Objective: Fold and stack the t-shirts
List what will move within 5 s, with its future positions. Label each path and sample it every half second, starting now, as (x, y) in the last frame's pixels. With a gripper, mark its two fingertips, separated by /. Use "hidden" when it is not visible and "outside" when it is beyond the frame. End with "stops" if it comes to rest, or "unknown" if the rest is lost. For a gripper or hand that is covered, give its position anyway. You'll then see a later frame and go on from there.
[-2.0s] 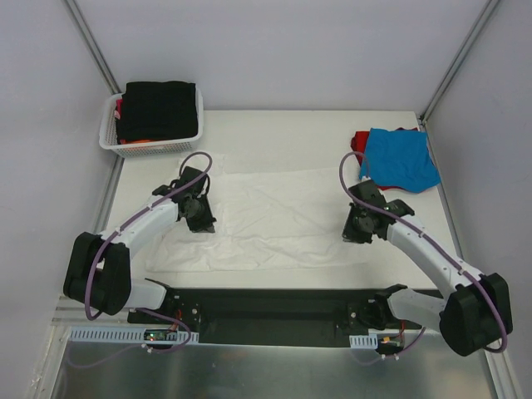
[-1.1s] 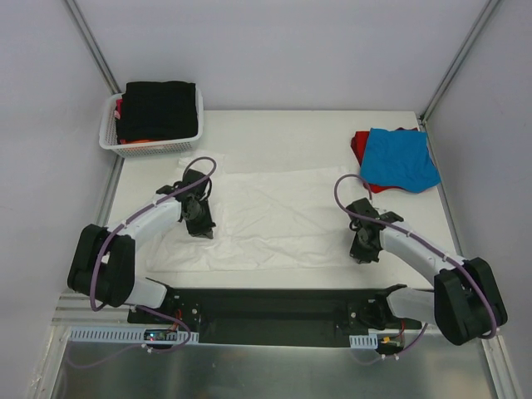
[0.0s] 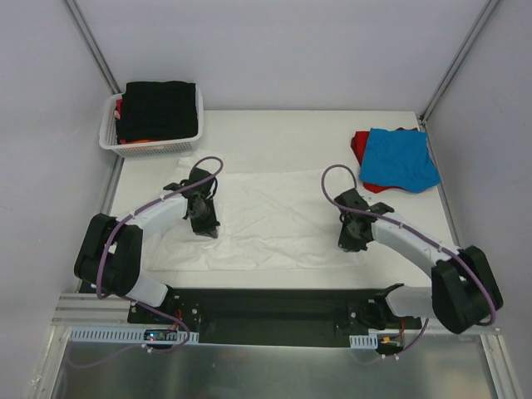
white t-shirt: (251, 220) (248, 220) (247, 222) (246, 224) (248, 224) (248, 224) (248, 224) (248, 224) (247, 224) (241, 227) (238, 228)
robot's left gripper: (216, 235)/(216, 235) (216, 236)/(217, 235) (216, 236)/(217, 236) (217, 236)/(217, 236) (217, 236)/(218, 236) (215, 237)/(216, 237) (209, 258)/(210, 258) (208, 260)/(209, 260) (205, 261)/(205, 261) (188, 268)/(189, 268) (212, 227)/(213, 226)
robot's right gripper: (346, 249)/(346, 249) (329, 243)/(329, 243) (324, 243)/(324, 243) (330, 262)/(330, 262) (349, 281)/(349, 281) (337, 261)/(337, 261) (324, 264)/(324, 264) (328, 259)/(328, 259) (334, 261)/(334, 261) (335, 260)/(335, 260) (329, 262)/(329, 262)

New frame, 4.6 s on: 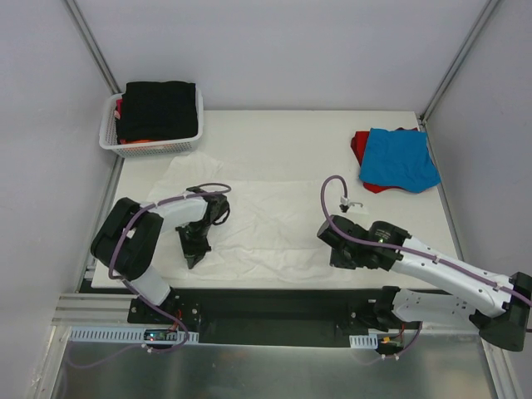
white t-shirt: (239, 228) (237, 228) (236, 229) (236, 229) (236, 229) (238, 229) (245, 228) (255, 227) (270, 232) stops
robot's left gripper: (187, 266)/(188, 266) (217, 229)/(217, 229) (220, 235)/(221, 235) (222, 234)/(223, 234) (222, 234)/(223, 234) (222, 234)/(223, 234) (222, 235)/(223, 235) (223, 236)/(223, 236) (223, 236)/(224, 236) (223, 217)/(233, 216) (211, 230)/(237, 228)
robot's right gripper: (336, 259)/(336, 259) (320, 263)/(320, 263) (270, 245)/(270, 245) (275, 253)/(275, 253) (278, 254)/(278, 254) (281, 254)/(281, 254) (289, 253)/(289, 253) (302, 254)/(302, 254) (315, 261)/(315, 261) (299, 236)/(328, 239) (313, 237)/(343, 240)

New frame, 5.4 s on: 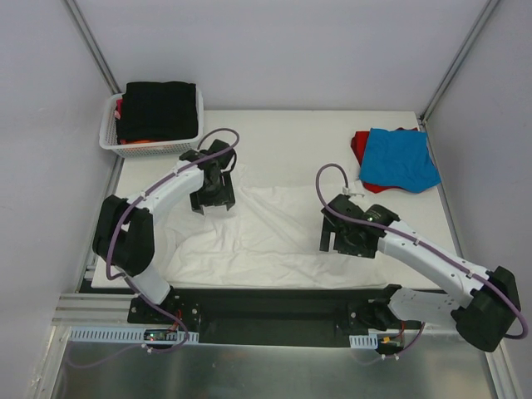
robot's left gripper: (204, 211)/(226, 208) (211, 175)/(232, 171) (199, 165)/(218, 160) (200, 161)/(216, 153) (200, 164)/(215, 157) (225, 176)/(240, 173) (222, 175)/(238, 173) (217, 154)/(234, 152) (199, 158)/(216, 160) (201, 156)/(216, 159) (202, 150)/(220, 154)
robot's right gripper: (327, 248)/(358, 253) (329, 235)/(359, 238) (302, 196)/(329, 197) (318, 211)/(348, 214) (334, 228)/(364, 231) (330, 224)/(360, 225) (323, 222)/(352, 223) (319, 222)/(347, 223) (318, 221)/(346, 223) (319, 222)/(347, 224) (322, 226)/(351, 230)

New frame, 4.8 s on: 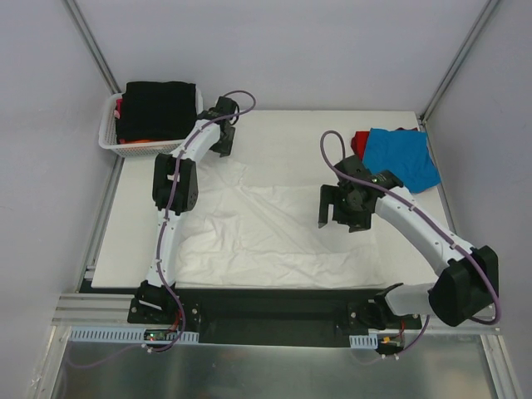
robot's left gripper: (202, 151)/(218, 155) (204, 149)/(226, 155) (209, 149)/(223, 151) (206, 151)/(225, 153) (205, 150)/(222, 152) (204, 149)/(208, 150) (205, 149)/(206, 149) (209, 154)/(209, 154) (218, 150)/(219, 150) (224, 151)/(225, 151) (221, 159)/(222, 159)
robot's right gripper: (321, 225)/(349, 229) (323, 226)/(352, 231) (319, 229)/(348, 234) (316, 228)/(346, 232) (317, 230)/(347, 233) (320, 237)/(350, 240) (319, 236)/(349, 239) (317, 236)/(347, 239) (320, 237)/(349, 240) (324, 240)/(353, 243) (329, 250)/(359, 253)

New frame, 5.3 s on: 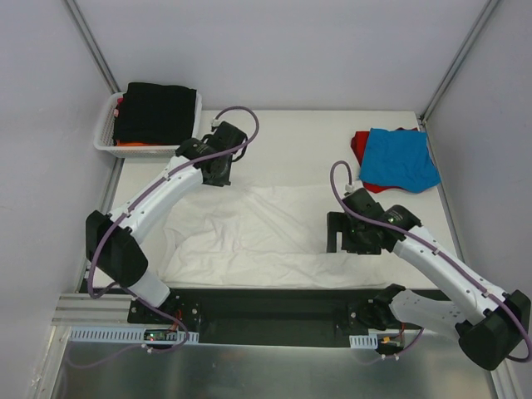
white t-shirt: (273, 236) (275, 239) (278, 242) stops
robot's left gripper: (214, 181)/(215, 181) (210, 194)/(211, 194) (204, 212)/(205, 212) (194, 232)/(194, 232) (188, 248)/(189, 248) (179, 253)/(196, 256) (185, 237)/(217, 241) (209, 230)/(237, 237) (227, 217)/(256, 224) (228, 221)/(257, 230) (227, 222)/(256, 232)
robot's right gripper: (329, 250)/(358, 251) (325, 249)/(355, 249) (324, 252)/(352, 252) (327, 252)/(355, 252) (330, 253)/(360, 253) (334, 256)/(363, 256) (336, 256)/(365, 256) (350, 213)/(377, 222) (343, 186)/(363, 197) (341, 171)/(357, 182) (352, 172)/(369, 184)

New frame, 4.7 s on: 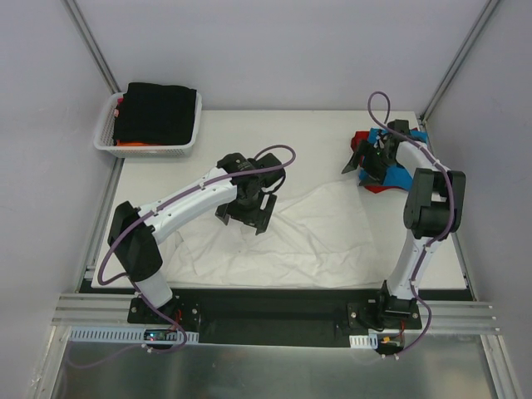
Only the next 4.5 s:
white t-shirt: (281, 243) (281, 243) (281, 243) (280, 243) (280, 243) (279, 243) (275, 247) (270, 251) stops
robot's left gripper: (227, 222)/(256, 232) (226, 222)/(255, 232) (226, 222)/(254, 233) (225, 222)/(253, 234) (226, 222)/(255, 233) (230, 223)/(259, 233) (237, 222)/(265, 233) (241, 222)/(269, 234) (244, 224)/(272, 235) (239, 237)/(269, 246)
robot's right gripper: (344, 172)/(360, 183) (351, 174)/(367, 186) (343, 176)/(357, 188) (345, 185)/(345, 185) (349, 184)/(349, 184) (354, 188)/(354, 188) (360, 204)/(360, 204) (361, 235)/(361, 235) (353, 254)/(362, 260) (350, 252)/(364, 264)

